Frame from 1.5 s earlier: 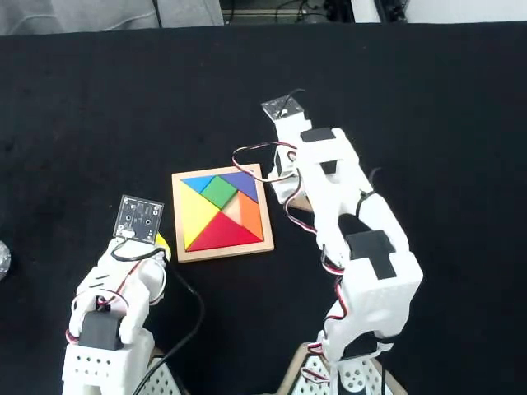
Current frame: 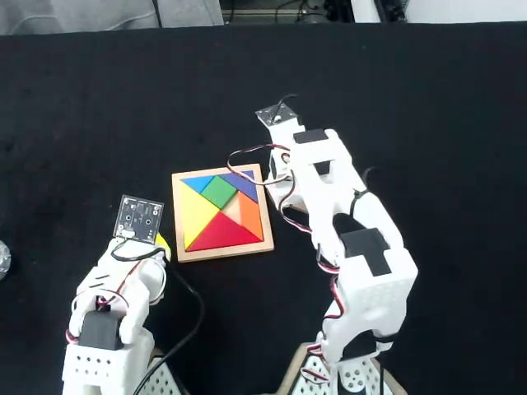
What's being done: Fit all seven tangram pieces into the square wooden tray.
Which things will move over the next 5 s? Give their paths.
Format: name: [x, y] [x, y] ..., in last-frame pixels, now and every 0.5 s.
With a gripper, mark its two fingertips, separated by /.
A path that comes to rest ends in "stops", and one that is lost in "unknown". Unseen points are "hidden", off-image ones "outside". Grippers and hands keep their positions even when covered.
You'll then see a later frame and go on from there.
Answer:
small tan wooden triangle: [299, 203] [269, 206] [240, 208] hidden hidden [233, 207] stops
left gripper: [152, 231]/[157, 232] [152, 231]/[157, 232] [152, 231]/[157, 232] [152, 231]/[157, 232] [152, 231]/[157, 232] [152, 225]/[158, 226] [93, 227]/[100, 227] [15, 229]/[24, 229] [39, 221]/[47, 220] [90, 220]/[97, 220] [123, 220]/[129, 220]
right gripper: [291, 205]/[309, 197] [261, 205]/[279, 200] [232, 206]/[249, 203] [224, 207]/[243, 204] [222, 208]/[242, 205] [318, 123]/[330, 122] [385, 136]/[395, 136] [420, 213]/[431, 211] [399, 222]/[410, 220] [374, 182]/[382, 181] [349, 208]/[357, 208]

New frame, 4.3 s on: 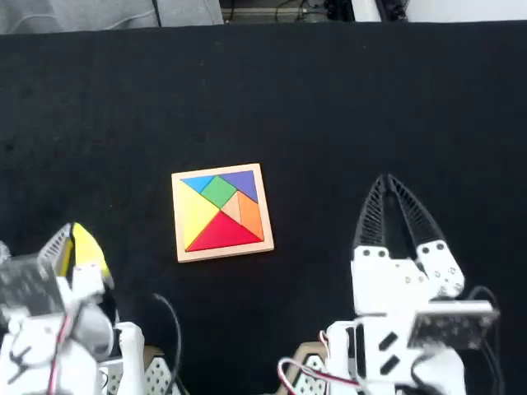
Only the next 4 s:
left gripper: [69, 224]/[77, 223] [120, 215]/[127, 215] [126, 229]/[133, 229] [121, 246]/[127, 246] stops
right gripper: [382, 175]/[390, 174] [361, 191]/[369, 190] [332, 234]/[339, 234] [339, 247]/[346, 247] [347, 250]/[355, 250] stops

